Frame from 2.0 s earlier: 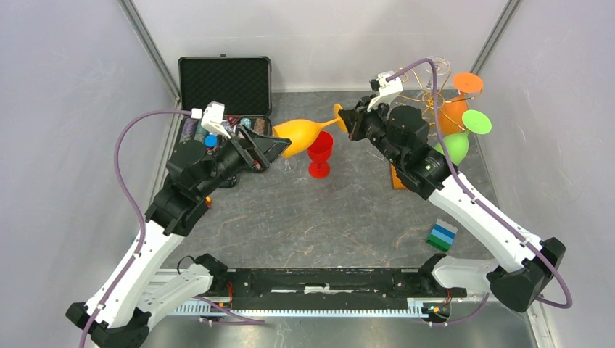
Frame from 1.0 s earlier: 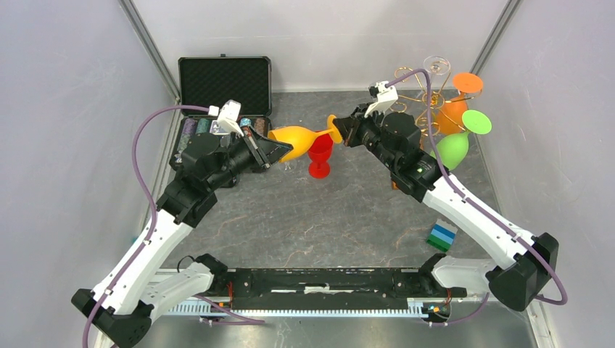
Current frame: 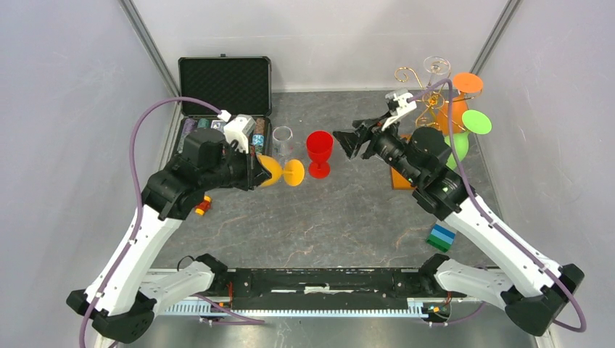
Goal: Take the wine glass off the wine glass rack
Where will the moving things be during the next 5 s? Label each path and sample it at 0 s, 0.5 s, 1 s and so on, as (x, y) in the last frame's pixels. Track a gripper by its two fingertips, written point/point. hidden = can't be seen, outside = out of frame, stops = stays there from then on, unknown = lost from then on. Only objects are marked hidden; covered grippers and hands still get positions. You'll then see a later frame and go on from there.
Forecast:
yellow wine glass: (273, 170) (261, 184) (268, 183) (272, 181) stops
robot's left gripper: (271, 175)/(271, 175) (271, 183)/(271, 183) (281, 178)/(281, 178) (280, 177)/(286, 179) (267, 156)/(295, 163) stops
robot's right gripper: (335, 130)/(352, 122) (370, 131)/(392, 124) (439, 115)/(471, 114) (471, 117)/(510, 117) (472, 105)/(506, 101) (462, 118)/(481, 112) (458, 120)/(470, 115) (464, 120)/(469, 117) (470, 120)/(470, 120) (468, 118)/(468, 118) (461, 118)/(461, 118)

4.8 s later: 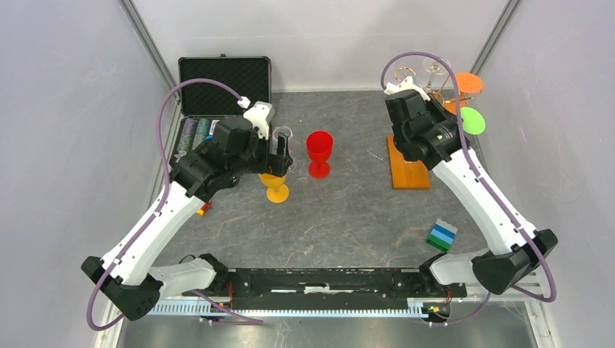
green wine glass: (451, 139) (446, 132) (453, 136) (460, 140) (467, 144) (418, 149) (368, 156) (340, 139) (330, 127) (318, 131) (305, 139)
robot's left gripper: (263, 153)/(291, 160) (263, 153)/(291, 160) (263, 153)/(291, 160) (262, 152)/(290, 160) (263, 149)/(291, 157) (267, 142)/(294, 150) (270, 143)/(296, 151) (276, 142)/(296, 159) (289, 140)/(302, 160) (293, 139)/(301, 150) (301, 140)/(303, 141)
robot's right gripper: (460, 119)/(460, 119) (457, 109)/(457, 109) (470, 99)/(470, 99) (477, 103)/(477, 103) (486, 124)/(486, 124) (464, 134)/(464, 134) (410, 130)/(410, 130) (380, 123)/(380, 123) (376, 114)/(376, 114) (362, 121)/(362, 121) (345, 129)/(345, 129)

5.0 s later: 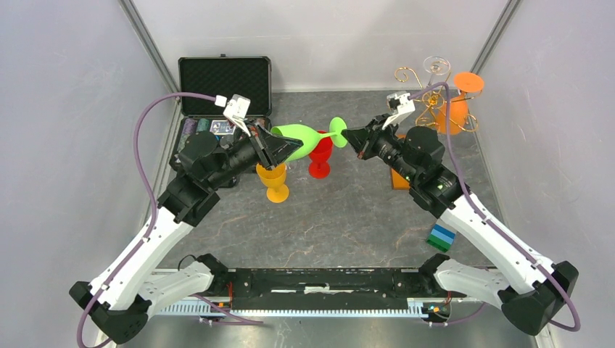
green wine glass: (304, 139) (298, 139) (314, 166) (314, 186) stops
robot's left gripper: (300, 140)/(302, 141) (298, 144)/(298, 144) (314, 170)/(314, 170) (323, 190)/(323, 190) (324, 192)/(324, 192) (319, 183)/(331, 191) (305, 158)/(331, 173) (285, 156)/(314, 171) (287, 154)/(315, 170) (290, 155)/(318, 171) (293, 157)/(320, 173)
robot's right gripper: (344, 130)/(344, 130) (344, 132)/(348, 131) (356, 124)/(370, 119) (383, 119)/(400, 116) (400, 119)/(420, 117) (416, 110)/(445, 108) (443, 88)/(471, 82) (454, 88)/(477, 77) (461, 96)/(473, 88) (463, 90)/(473, 83) (467, 84)/(467, 84)

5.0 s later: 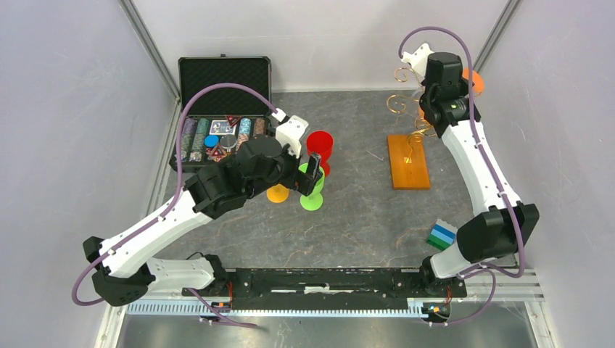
orange wine glass: (448, 103) (452, 101) (456, 100) (459, 102) (452, 100) (445, 97) (450, 88) (465, 78) (487, 58) (475, 27) (416, 65)
robot's left gripper: (293, 156)/(321, 173) (294, 156)/(321, 172) (293, 156)/(321, 172) (293, 155)/(320, 171) (293, 155)/(320, 171) (292, 155)/(320, 171) (292, 155)/(320, 171) (295, 155)/(322, 172) (293, 153)/(321, 170) (294, 152)/(321, 168) (286, 143)/(313, 160)
robot's right gripper: (468, 83)/(468, 83) (474, 80)/(474, 80) (479, 79)/(479, 79) (484, 82)/(484, 82) (466, 85)/(466, 85) (459, 76)/(459, 76) (465, 66)/(465, 66) (483, 55)/(483, 55) (514, 40)/(514, 40) (527, 28)/(527, 28) (449, 83)/(449, 83)

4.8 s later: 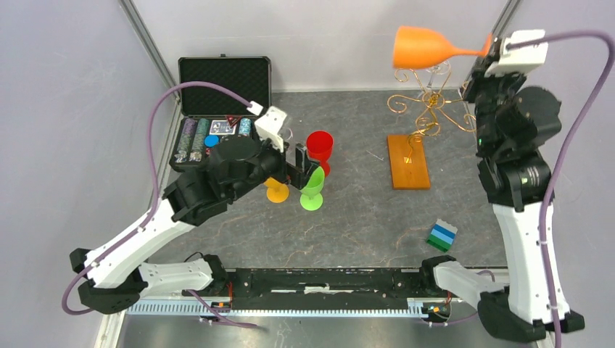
orange wine glass: (433, 48) (380, 102) (344, 137) (334, 138) (321, 139) (311, 148) (294, 179) (274, 208) (264, 216) stops
robot's left gripper: (290, 145)/(318, 161) (284, 139)/(307, 157) (318, 149)/(334, 166) (325, 152)/(334, 162) (321, 150)/(321, 150) (312, 157)/(312, 157) (295, 205)/(295, 205) (276, 222)/(276, 222) (271, 224)/(271, 224) (269, 219)/(274, 224) (262, 185)/(288, 203)
robot's right gripper: (482, 56)/(482, 56) (402, 115)/(402, 115) (384, 125)/(384, 125) (370, 129)/(370, 129) (355, 134)/(355, 134) (351, 136)/(362, 131) (367, 128)/(382, 122) (376, 128)/(392, 122) (377, 128)/(394, 123) (379, 128)/(396, 122) (381, 98)/(413, 87)

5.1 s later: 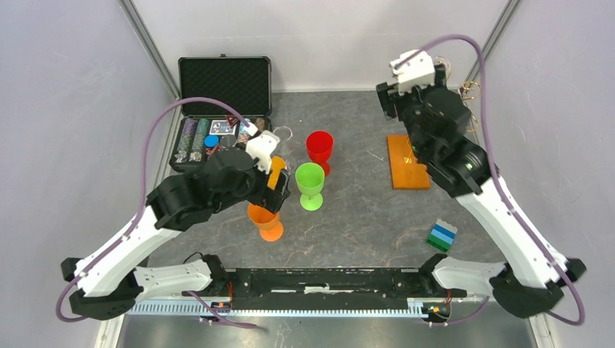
clear wine glass: (428, 89) hidden hidden (428, 89) (428, 89) (428, 89) (428, 88) (429, 86) (433, 81) (439, 77) (438, 81)
robot's left gripper: (261, 174)/(289, 192) (273, 164)/(300, 180) (275, 164)/(302, 181) stops
robot's right gripper: (391, 87)/(422, 76) (434, 64)/(448, 56) (429, 73)/(441, 63) (426, 68)/(434, 60) (432, 68)/(434, 66) (435, 66)/(435, 66) (435, 69)/(436, 67) (437, 67)/(437, 67) (445, 58)/(445, 58) (454, 53)/(454, 53) (453, 60)/(453, 60)

